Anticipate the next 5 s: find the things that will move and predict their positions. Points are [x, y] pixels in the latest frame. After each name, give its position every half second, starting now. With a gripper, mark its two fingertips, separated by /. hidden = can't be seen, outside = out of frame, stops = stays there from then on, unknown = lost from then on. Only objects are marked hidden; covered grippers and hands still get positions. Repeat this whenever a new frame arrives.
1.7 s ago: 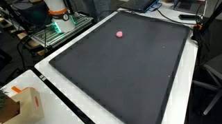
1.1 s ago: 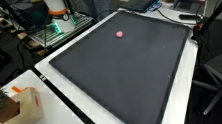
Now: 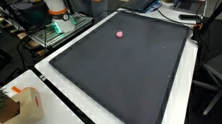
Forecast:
wooden roller with handle: hidden hidden hidden hidden [119, 2] [128, 6] [133, 10] [135, 12] [139, 14] [140, 16] [146, 18]
gripper: outside outside outside outside outside outside outside outside outside outside [152, 1]/outside

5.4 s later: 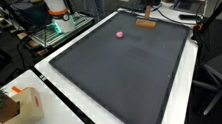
wooden roller with handle: [146, 20] [140, 22] [133, 23] [125, 24] [119, 24] [114, 25] [110, 25] [108, 24] [107, 20] [106, 18] hidden
gripper: [149, 4]/[151, 1] [139, 6]/[143, 3] [127, 8]/[133, 4] [118, 9]/[125, 5] [110, 10]/[117, 6] [105, 10]/[112, 7] [102, 11]/[108, 8] [101, 10]/[106, 7] [101, 6]/[105, 3] outside outside

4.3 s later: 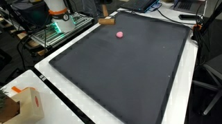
wooden roller with handle: [106, 18] hidden hidden hidden hidden [120, 12] [118, 22] [117, 27] [118, 28] [119, 28] [120, 29]
gripper: [102, 3]/[105, 1] outside outside outside outside outside [118, 9]/[117, 7] [119, 14]/[117, 12] [119, 16]/[117, 14] [120, 16]/[118, 14] [121, 17]/[119, 15]

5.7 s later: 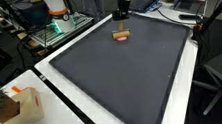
pink dough: [122, 38] [122, 38] [122, 39] [123, 41] [121, 39] [121, 38] [119, 37] [118, 36] [116, 37] [110, 39] [111, 37]
wooden roller with handle: [121, 31] [121, 32] [122, 34] [122, 39] [121, 37] [120, 34] [117, 32] [115, 31] [114, 31] [109, 34] [111, 31]
gripper: [123, 19]/[120, 16] [123, 19]/[120, 17] [123, 21]/[121, 19] [122, 25]/[120, 23] [122, 24]/[120, 22] [121, 21]/[118, 18] [116, 20]/[113, 17] [114, 19]/[111, 17] [113, 17]/[110, 15] [109, 20]/[106, 18] [117, 18]/[114, 16]

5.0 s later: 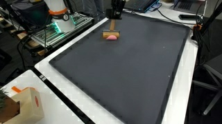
pink dough: [111, 37] [113, 37] [117, 37] [118, 37] [114, 40] [110, 41] [108, 40] [110, 38] [111, 37] [115, 37] [122, 34]
wooden roller with handle: [111, 31] [113, 30] [116, 31] [118, 33] [114, 38] [109, 40] [108, 38] [109, 33] [113, 31] [116, 30] [123, 27]
gripper: [117, 18]/[114, 16] [118, 18]/[115, 16] [120, 16]/[118, 14] [121, 19]/[119, 17] [115, 25]/[112, 23] [109, 26]/[107, 24] [106, 25]/[104, 23] [112, 20]/[110, 17] [122, 18]/[120, 16] [124, 18]/[122, 16] [131, 14]/[128, 12]

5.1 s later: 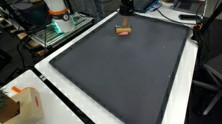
wooden roller with handle: [124, 27] [122, 28] [120, 28] [118, 27] [118, 25] [121, 14] [124, 4] [126, 4] [129, 6] [136, 10] [138, 13]
gripper: [131, 15]/[128, 12] [128, 15]/[125, 13] [116, 19]/[112, 16] [112, 20]/[108, 17] [114, 14]/[110, 12] outside outside outside outside outside outside

